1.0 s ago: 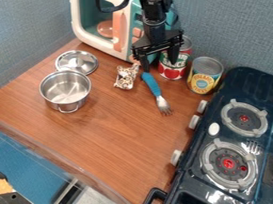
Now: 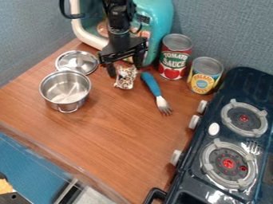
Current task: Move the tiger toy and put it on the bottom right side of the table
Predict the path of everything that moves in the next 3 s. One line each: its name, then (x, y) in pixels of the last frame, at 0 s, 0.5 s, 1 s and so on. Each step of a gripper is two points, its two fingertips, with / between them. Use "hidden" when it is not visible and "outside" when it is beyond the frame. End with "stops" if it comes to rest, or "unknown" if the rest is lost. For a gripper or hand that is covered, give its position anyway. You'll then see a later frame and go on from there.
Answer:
patterned tiger toy: (127, 77) (128, 78) (130, 78) (134, 106) (138, 133) (140, 157) (138, 162)
black robot gripper: (113, 77)/(138, 69) (117, 87)/(141, 79) (122, 86)/(139, 80) (124, 112)/(145, 106) (127, 139)/(150, 133) (128, 162)/(153, 155) (125, 168)/(152, 163)

